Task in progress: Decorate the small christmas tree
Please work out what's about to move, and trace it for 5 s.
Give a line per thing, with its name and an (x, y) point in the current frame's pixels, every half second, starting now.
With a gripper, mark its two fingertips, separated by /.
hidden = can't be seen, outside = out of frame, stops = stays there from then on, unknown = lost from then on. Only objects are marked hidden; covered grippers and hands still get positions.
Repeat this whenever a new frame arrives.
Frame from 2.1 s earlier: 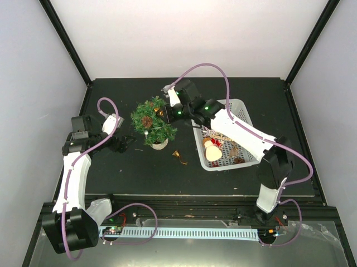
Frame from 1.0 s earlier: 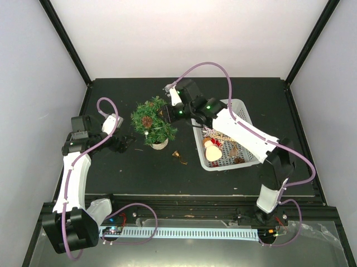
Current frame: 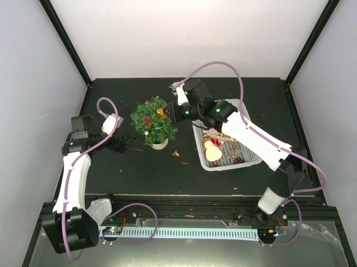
robot's left gripper: (121, 129)/(134, 138) (121, 129)/(134, 138) (121, 130)/(134, 139) (121, 130)/(134, 139) (120, 130)/(134, 139) (118, 129)/(133, 138) (117, 132)/(133, 144) (118, 138)/(134, 152) stops
robot's right gripper: (164, 112)/(167, 111) (161, 115)/(164, 114) (161, 115)/(164, 114) (162, 113)/(167, 112) (179, 145)/(187, 142) (171, 164)/(182, 159) (176, 160)/(191, 154) (170, 160)/(182, 153) (170, 156)/(175, 153) (176, 160)/(181, 157) (180, 148)/(185, 146)

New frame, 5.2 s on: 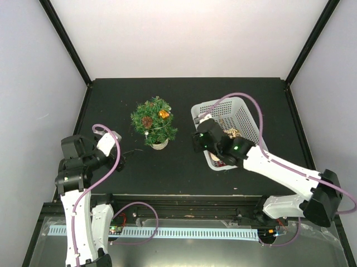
small gold bell: hidden hidden (215, 162) (204, 163) (189, 165) stops
white plastic basket: (229, 133) (229, 133) (228, 134) (221, 138) (211, 143) stops
silver star tree topper: hidden (213, 131) (213, 132) hidden hidden hidden (202, 137) (203, 137) (204, 136) (206, 134) (205, 132)
gold lettering ornament: (227, 134) (227, 134) (227, 134) hidden hidden (217, 146) (217, 145) (218, 145) (218, 144) (218, 141) (217, 141)
robot's left gripper: (116, 138)/(133, 152) (115, 138)/(132, 152) (115, 138)/(132, 151) (115, 137)/(132, 151) (114, 137)/(131, 150) (113, 138)/(130, 148) (112, 138)/(129, 149) stops
robot's right gripper: (193, 135)/(198, 133) (217, 142)/(222, 142) (212, 148)/(225, 148) (200, 164)/(209, 162) (186, 140)/(202, 139) (193, 139)/(212, 139) (193, 132)/(212, 134) (198, 135)/(210, 136) (199, 134)/(212, 135) (200, 126)/(213, 128) (200, 117)/(216, 118)

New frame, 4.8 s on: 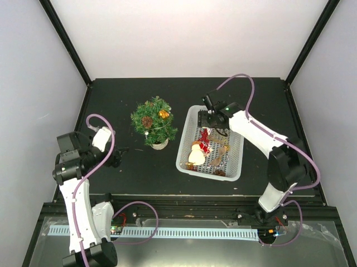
robot's left gripper: (111, 138)/(128, 149) (111, 131)/(128, 145) (117, 135)/(132, 150) (117, 135)/(132, 150) (117, 135)/(132, 150) (116, 135)/(132, 150) stops
robot's right gripper: (200, 121)/(215, 123) (200, 118)/(215, 119) (203, 130)/(215, 131) (209, 132)/(216, 137) (207, 134)/(211, 137) (207, 132)/(210, 134) (207, 132)/(208, 133) (208, 133)/(212, 136) (207, 125)/(212, 129) (209, 129)/(214, 133) (208, 130)/(211, 133)

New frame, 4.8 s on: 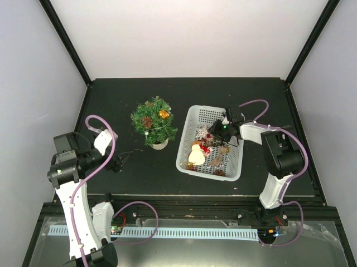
silver star tree topper: (203, 132) (203, 131) (205, 125) (194, 117) (174, 101) (157, 91) (147, 91) (146, 90) (145, 90) (144, 93) (144, 95)
robot's right gripper: (208, 131)/(213, 134) (208, 130)/(208, 130) (210, 124)/(210, 124) (206, 119)/(206, 119) (186, 98)/(186, 98) (156, 89)/(156, 89) (153, 92)/(153, 92) (152, 89)/(152, 89) (151, 91)/(151, 91) (150, 93)/(150, 93) (151, 96)/(151, 96)

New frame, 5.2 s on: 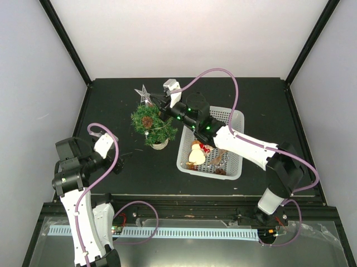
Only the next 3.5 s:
small gold bell: (190, 164) (190, 164) (190, 164) (190, 164) (191, 164) (195, 164) (199, 162) (199, 162)
white plastic basket: (211, 142) (211, 142) (211, 142) (211, 142) (212, 142) (217, 143) (222, 143) (222, 143)
gold lettering ornament: (216, 142) (216, 142) (216, 142) (216, 142) hidden (222, 143) (228, 142) (228, 142)
robot's left gripper: (114, 139)/(131, 154) (114, 139)/(131, 154) (114, 139)/(131, 154) (114, 139)/(131, 154) (113, 139)/(131, 153) (112, 138)/(130, 152) (97, 122)/(118, 137) (103, 141)/(125, 157)
robot's right gripper: (151, 96)/(151, 96) (149, 101)/(152, 98) (146, 107)/(158, 97) (156, 109)/(173, 95) (183, 131)/(203, 129) (225, 131)/(243, 140) (216, 114)/(238, 119) (211, 132)/(230, 124)

